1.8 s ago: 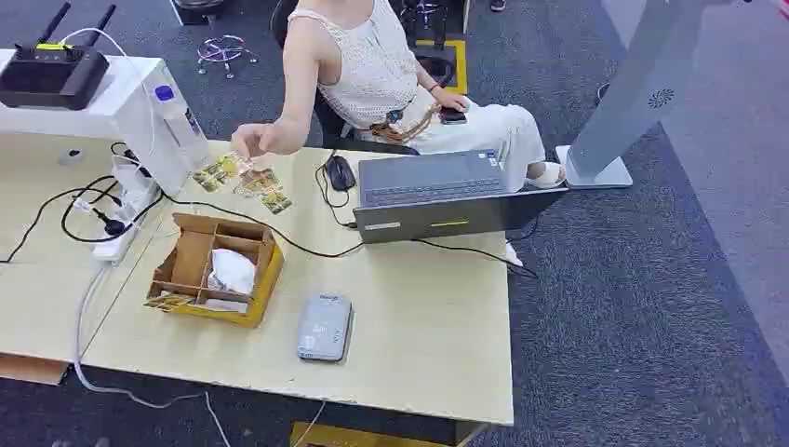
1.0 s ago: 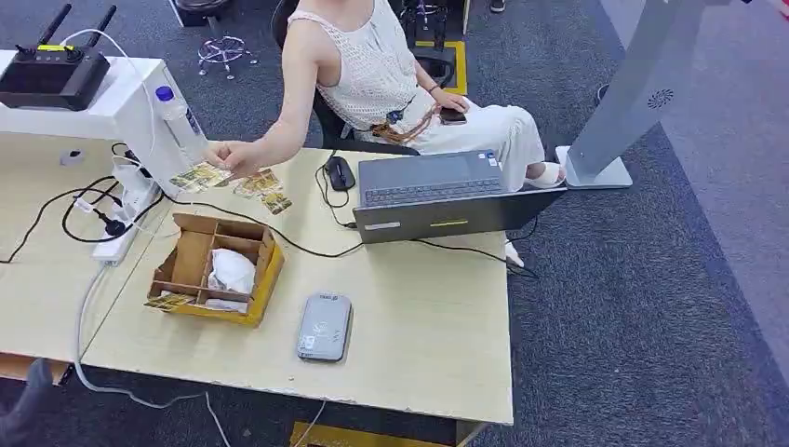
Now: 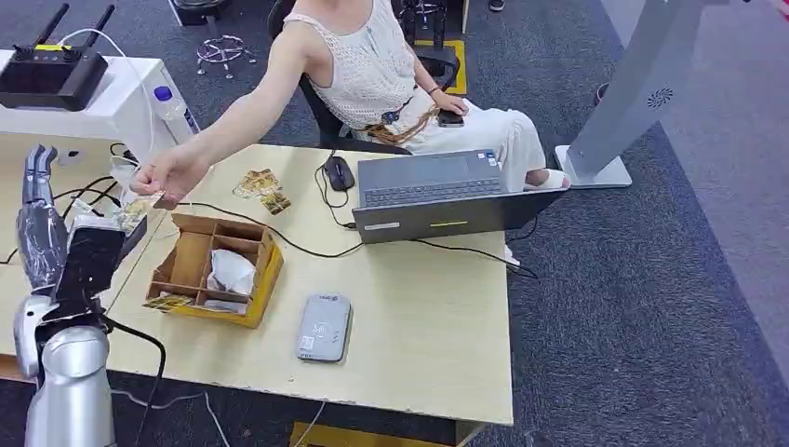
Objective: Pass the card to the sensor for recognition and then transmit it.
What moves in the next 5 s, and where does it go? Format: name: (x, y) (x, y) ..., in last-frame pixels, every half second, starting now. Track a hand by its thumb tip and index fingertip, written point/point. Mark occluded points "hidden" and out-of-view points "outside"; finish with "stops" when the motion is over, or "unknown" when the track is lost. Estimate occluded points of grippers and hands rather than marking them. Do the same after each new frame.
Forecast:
yellow printed card: (136, 211) (125, 156) (129, 141) (148, 149) (199, 197) (251, 244) (289, 276) (312, 296) (313, 300) (314, 300) (281, 212)
five-fingered robot hand: (142, 220)/(52, 149) (131, 161)/(81, 100) (113, 143)/(123, 132) (121, 147)/(131, 138) (179, 193)/(187, 184) (236, 239)/(244, 230) (278, 272)/(283, 262) (303, 293)/(305, 282) (307, 296)/(307, 285) (308, 296)/(308, 285) (265, 207)/(274, 198)
human hand on the left: (152, 189)/(134, 189) (144, 146)/(132, 148) (150, 138)/(152, 152) (174, 146)/(178, 170) (251, 155)/(246, 172) (328, 165)/(315, 174) (343, 167)/(331, 175) (341, 167)/(333, 175) stops
human hand on the right: (445, 109)/(461, 115) (445, 109)/(461, 115) (445, 109)/(461, 115) (445, 109)/(461, 115) (443, 112)/(459, 118) (442, 115)/(457, 122) (439, 120)/(452, 127) stops

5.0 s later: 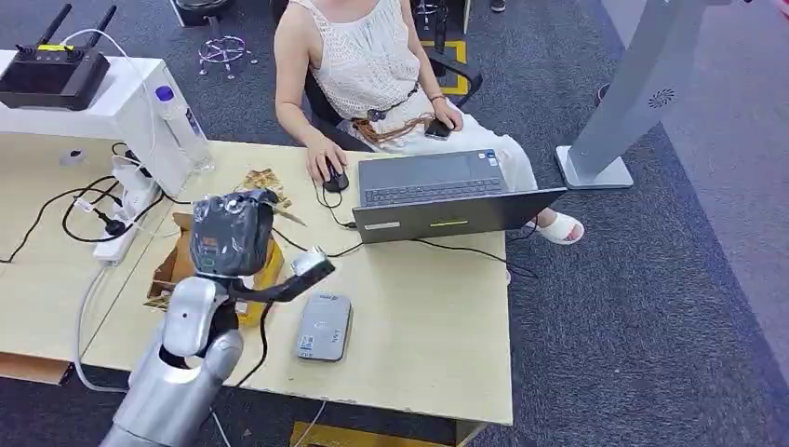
yellow printed card: (281, 212) (247, 144) (236, 116) (235, 118) (231, 122) (244, 140) (264, 128) (276, 156) (276, 190) (275, 196) (275, 196)
five-fingered robot hand: (265, 207)/(274, 198) (232, 140)/(238, 128) (218, 112)/(222, 99) (216, 113)/(219, 99) (213, 115)/(215, 102) (228, 136)/(233, 124) (247, 160)/(233, 102) (268, 192)/(250, 113) (271, 294)/(264, 221) (249, 355)/(243, 283) (223, 341)/(211, 270)
human hand on the left: (345, 164)/(338, 174) (272, 132)/(260, 164) (241, 122)/(228, 150) (236, 126)/(225, 146) (232, 128)/(223, 147) (247, 142)/(239, 158) (257, 131)/(241, 142) (271, 147)/(259, 158) (318, 165)/(312, 176) (346, 165)/(341, 175) (346, 165)/(341, 175)

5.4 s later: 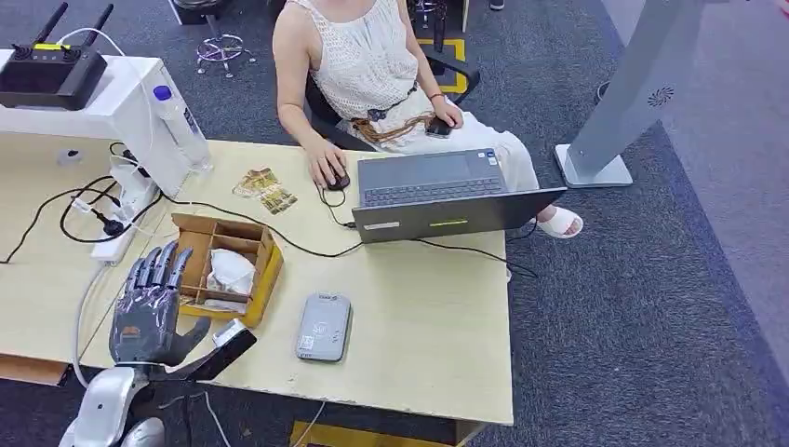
yellow printed card: (170, 300) (170, 300) (170, 300) (170, 300) (170, 300) (170, 300) hidden hidden hidden (212, 301) (216, 305)
five-fingered robot hand: (206, 321)/(189, 251) (208, 315)/(192, 246) (209, 319)/(193, 251) (210, 324)/(195, 257) (210, 325)/(195, 258) (210, 325)/(195, 258) (207, 317)/(202, 280) (205, 310)/(208, 295) (204, 308)/(209, 295) stops

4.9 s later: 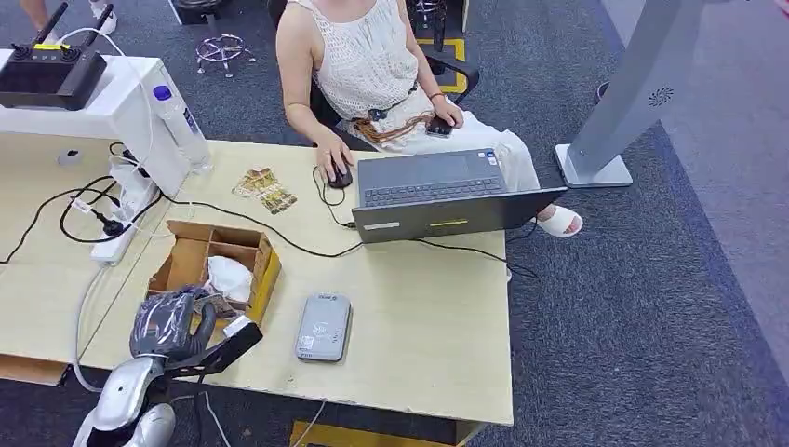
five-fingered robot hand: (210, 306)/(213, 295) (206, 298)/(201, 290) (219, 293)/(197, 250) (218, 303)/(186, 235) (210, 309)/(189, 239) (211, 317)/(194, 248) (213, 325)/(198, 256) stops

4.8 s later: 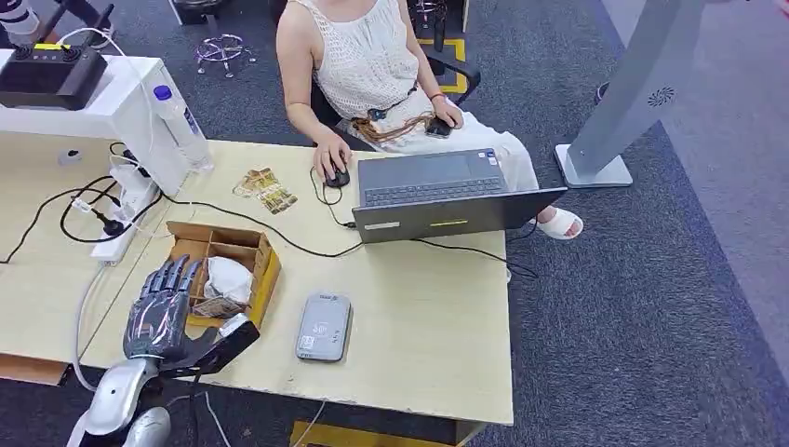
five-fingered robot hand: (212, 330)/(197, 262) (210, 331)/(196, 262) (205, 321)/(198, 275) (200, 309)/(202, 292) (198, 308)/(201, 297) (195, 306)/(199, 295) (192, 301)/(198, 289) (191, 298)/(196, 281) (210, 323)/(210, 283) (229, 349)/(224, 284) (232, 369)/(225, 295)

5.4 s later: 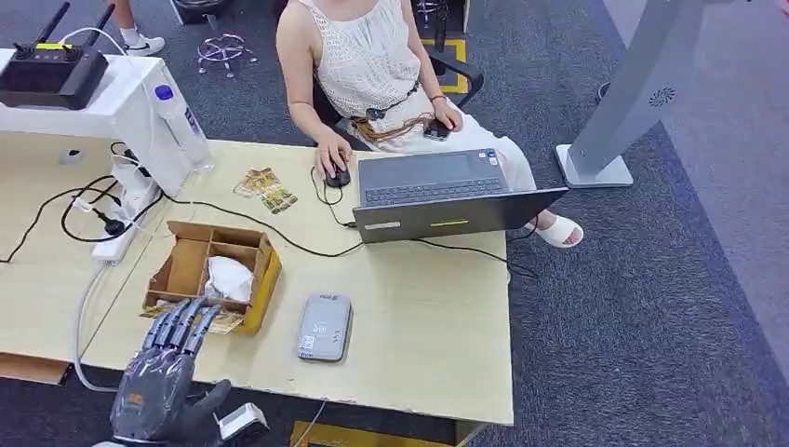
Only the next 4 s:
five-fingered robot hand: (226, 383)/(218, 307) (202, 351)/(189, 283) (198, 346)/(182, 280) (206, 326)/(194, 262) (215, 306)/(207, 244) (222, 302)/(213, 240) (222, 295)/(208, 239) (235, 306)/(220, 251) (249, 337)/(243, 271)

